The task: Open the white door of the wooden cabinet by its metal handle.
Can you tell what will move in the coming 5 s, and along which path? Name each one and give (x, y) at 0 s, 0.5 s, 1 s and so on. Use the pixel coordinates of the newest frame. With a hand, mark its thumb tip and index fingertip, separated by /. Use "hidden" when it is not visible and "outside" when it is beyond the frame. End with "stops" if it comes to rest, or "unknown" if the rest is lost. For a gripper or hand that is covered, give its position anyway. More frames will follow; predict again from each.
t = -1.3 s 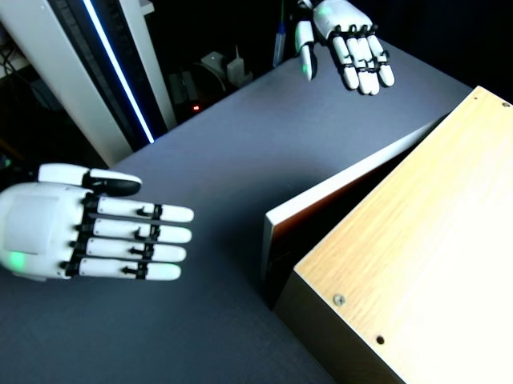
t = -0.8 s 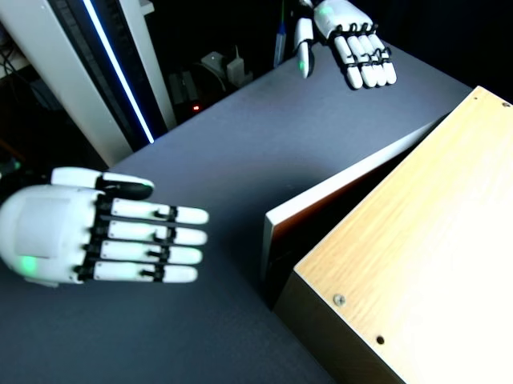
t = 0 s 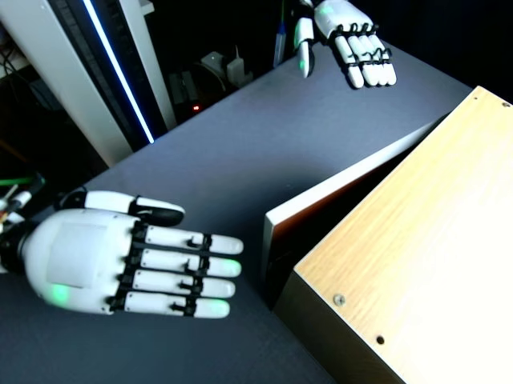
white cabinet door with brown inner face: (341, 206) (341, 206) (342, 208) (334, 189) (328, 175) (327, 167) (326, 159) (328, 149) (333, 136) (342, 124) (351, 116)
left robot hand: (184, 214)/(243, 246) (200, 214)/(261, 253) (212, 220)/(275, 262) (213, 195)/(278, 227) (212, 174)/(278, 196) (206, 157)/(272, 172) (202, 144)/(267, 151) (202, 132)/(266, 132) (210, 111)/(272, 104) (224, 84)/(283, 70) (237, 60)/(290, 44)
right robot hand: (305, 77)/(358, 87) (305, 76)/(360, 85) (307, 77)/(358, 86) (307, 76)/(359, 86) (308, 76)/(360, 85) (308, 75)/(360, 84) (309, 77)/(359, 85) (311, 79)/(359, 85) (312, 79)/(362, 80) (317, 75)/(371, 72) (326, 66)/(385, 61)

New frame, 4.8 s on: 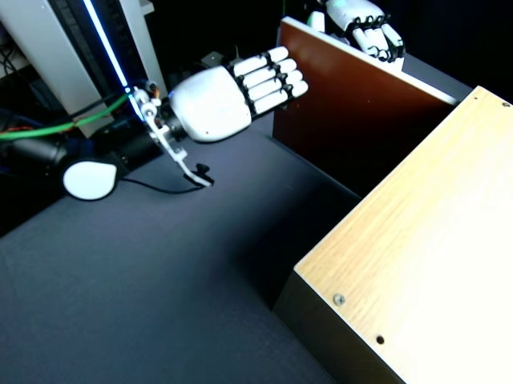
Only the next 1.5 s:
white cabinet door with brown inner face: (348, 118) (354, 114) stops
left robot hand: (232, 68)/(288, 52) (242, 51)/(293, 35) (246, 45)/(297, 28) (218, 125)/(280, 129)
right robot hand: (322, 68)/(383, 64) (330, 64)/(387, 57) (331, 62)/(386, 54) (341, 52)/(394, 56)

